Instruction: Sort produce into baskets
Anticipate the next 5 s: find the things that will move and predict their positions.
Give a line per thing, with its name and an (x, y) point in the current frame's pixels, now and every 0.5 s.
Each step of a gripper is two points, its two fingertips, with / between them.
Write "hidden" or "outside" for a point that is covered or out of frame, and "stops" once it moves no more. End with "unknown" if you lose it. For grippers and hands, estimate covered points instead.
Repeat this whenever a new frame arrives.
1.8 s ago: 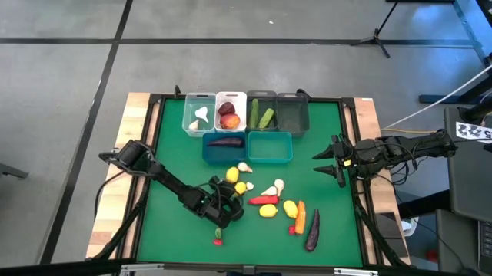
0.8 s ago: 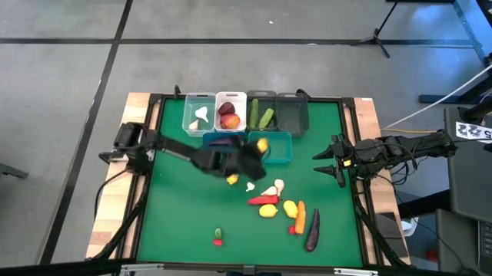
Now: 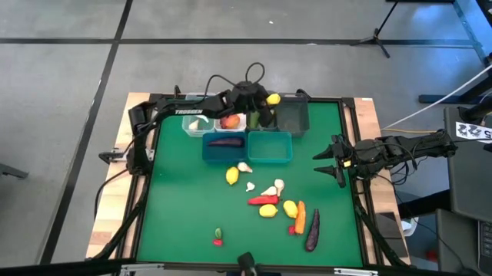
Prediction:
yellow lemon: (272, 100) (278, 100) (282, 101) (283, 106) (293, 111) stops
robot's left gripper: (272, 98)/(277, 105) (280, 98)/(284, 105) (282, 97)/(287, 104) (282, 97)/(287, 105) (286, 102)/(289, 113) (276, 172)/(270, 185) (254, 181)/(255, 195) (227, 171)/(237, 179) (231, 173)/(241, 180) (226, 179)/(236, 184) (226, 178)/(236, 184)

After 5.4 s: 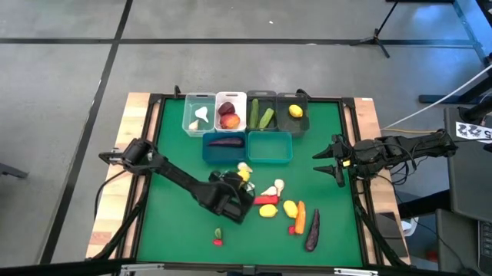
yellow lemon: (242, 177) (274, 138) (284, 110) (292, 105) (294, 107) (294, 109) hidden (291, 125) stops
robot's left gripper: (237, 176)/(245, 182) (270, 136)/(276, 145) (283, 107)/(289, 114) (291, 105)/(297, 111) (289, 107)/(295, 114) (288, 106)/(294, 114) (289, 107)/(296, 118) (298, 108)/(304, 122) (287, 132)/(288, 151) (244, 191)/(240, 210) (266, 202)/(263, 222)

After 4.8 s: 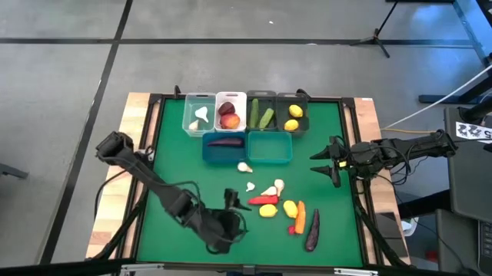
yellow lemon: (268, 211) (268, 211) (268, 211) (268, 211) (266, 210) (265, 202) (269, 164) (273, 125) (286, 106) (287, 107) (286, 111)
robot's left gripper: (252, 209)/(249, 229) (270, 179)/(272, 197) (271, 200)/(272, 216) (273, 206)/(274, 220) (268, 205)/(270, 217) (267, 207)/(269, 216) (276, 186)/(277, 195) (278, 121)/(284, 129) (290, 102)/(296, 108) (287, 100)/(294, 107) (295, 112)/(300, 124)

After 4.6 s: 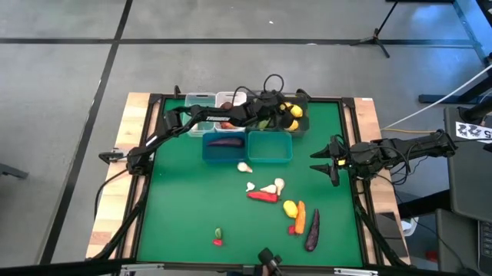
yellow lemon: (291, 209) (291, 209) (291, 209) (291, 209) (291, 209) (291, 209) (292, 203) (293, 187) (293, 150) (290, 109) (287, 102)
robot's left gripper: (287, 100)/(294, 107) (296, 124)/(298, 137) (294, 192)/(287, 206) (296, 199)/(288, 212) (295, 200)/(287, 212) (294, 203)/(286, 215) (293, 205)/(288, 213) (298, 192)/(294, 200) (290, 141)/(290, 150) (290, 107)/(293, 114) (282, 93)/(288, 100)

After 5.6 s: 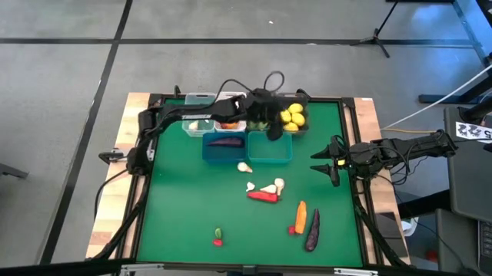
red pepper: (264, 196) (264, 196) (264, 196) (264, 196) (264, 196) (265, 195) (266, 193) (267, 190) (266, 177) (263, 161) (261, 145)
robot's left gripper: (286, 112)/(289, 124) (253, 167)/(251, 183) (225, 200)/(228, 217) (248, 181)/(250, 195) (264, 181)/(263, 194) (263, 188)/(262, 201) (262, 191)/(261, 199) (265, 190)/(264, 195) (250, 162)/(251, 168) (249, 144)/(251, 150) (257, 136)/(259, 143)

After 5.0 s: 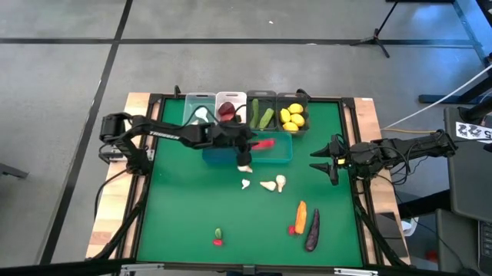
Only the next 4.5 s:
robot's left gripper: (257, 136)/(259, 143) (265, 145)/(266, 155) (268, 180)/(266, 191) (286, 195)/(281, 204) (301, 195)/(296, 204) (306, 199)/(300, 207) (307, 198)/(301, 207) (306, 200)/(301, 208) (299, 203)/(294, 211) (302, 202)/(297, 210)
robot's right gripper: (310, 165)/(311, 156) (310, 165)/(311, 155) (311, 179)/(309, 169) (308, 181)/(307, 171) (307, 172)/(307, 163) (306, 166)/(308, 157) stops

